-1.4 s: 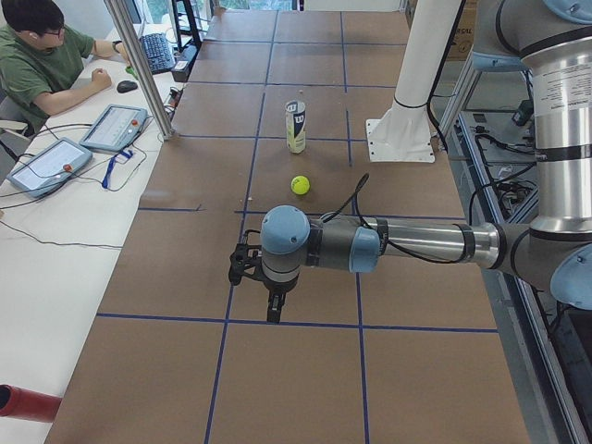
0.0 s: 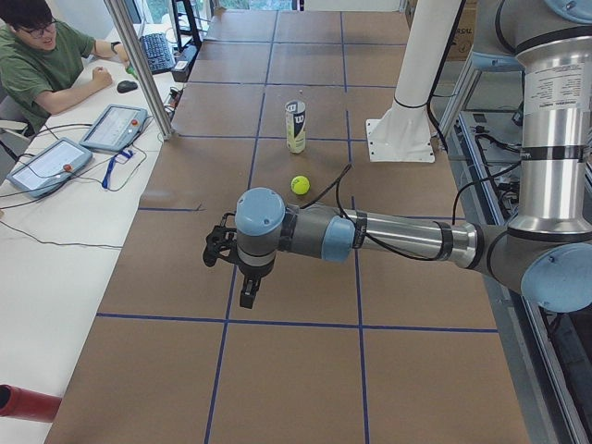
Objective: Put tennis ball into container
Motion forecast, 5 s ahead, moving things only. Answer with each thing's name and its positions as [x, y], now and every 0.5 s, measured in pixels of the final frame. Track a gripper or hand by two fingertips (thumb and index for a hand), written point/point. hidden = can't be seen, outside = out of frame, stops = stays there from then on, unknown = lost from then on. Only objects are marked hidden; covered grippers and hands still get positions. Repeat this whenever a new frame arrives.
black robot gripper: [245, 308]/[249, 300] [249, 270]/[253, 262] [253, 232]/[256, 225] [260, 201]/[263, 195] [275, 189]/[279, 185] [288, 183]/[293, 180] [297, 188]/[301, 182] [300, 190]/[301, 183] [302, 193]/[301, 183] [302, 194]/[301, 183] [301, 186]/[300, 174]
human hand on the left: [102, 69]/[106, 73] [101, 69]/[106, 73] [100, 69]/[106, 72] [100, 68]/[105, 72] [100, 68]/[105, 72] [100, 68]/[105, 72] [92, 75]/[97, 79] [59, 100]/[62, 106] [27, 125]/[28, 132] stops
human hand on the right: [124, 60]/[129, 67] [123, 60]/[128, 67] [122, 61]/[127, 67] [121, 61]/[127, 67] [121, 61]/[126, 67] [120, 61]/[126, 67] [114, 58]/[119, 62] [88, 44]/[88, 43] [64, 31]/[59, 25] [70, 31]/[64, 20] [70, 30]/[64, 18]

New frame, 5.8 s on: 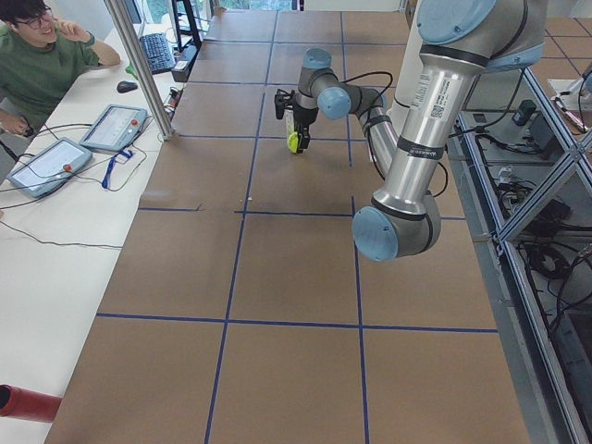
yellow tennis ball: [296, 142] [297, 110] [296, 97] [297, 92] [296, 96] [296, 101] [296, 110] hidden hidden hidden [296, 110]
black robot gripper: [301, 152]/[298, 140] [303, 117]/[295, 108] [302, 103]/[295, 94] [302, 98]/[295, 90] [302, 101]/[295, 93] [301, 104]/[295, 96] [298, 107]/[296, 100] [267, 150]/[263, 142] [237, 195]/[230, 188] [258, 264]/[253, 258] [277, 326]/[274, 319]
human hand on the right: [58, 30]/[54, 21] [59, 27]/[54, 19] [60, 32]/[56, 22] [59, 35]/[56, 24] [60, 37]/[57, 25] [60, 38]/[57, 26] [60, 35]/[56, 27] [64, 26]/[56, 17] [67, 17]/[57, 7] [60, 22]/[52, 11] [53, 26]/[48, 16]

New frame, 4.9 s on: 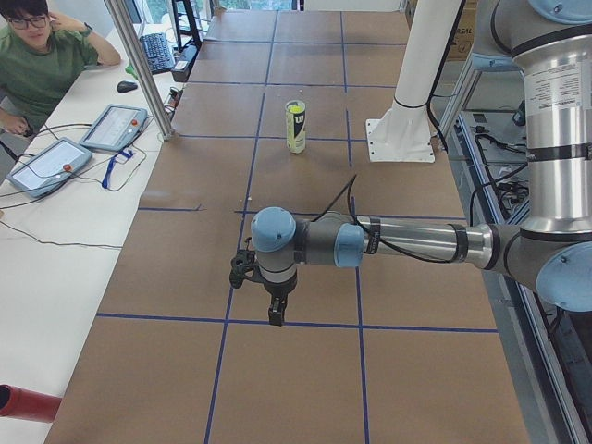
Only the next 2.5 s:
black robot gripper: [277, 326]/[274, 319] [278, 325]/[277, 318] [280, 325]/[281, 317] [283, 332]/[285, 324] stops

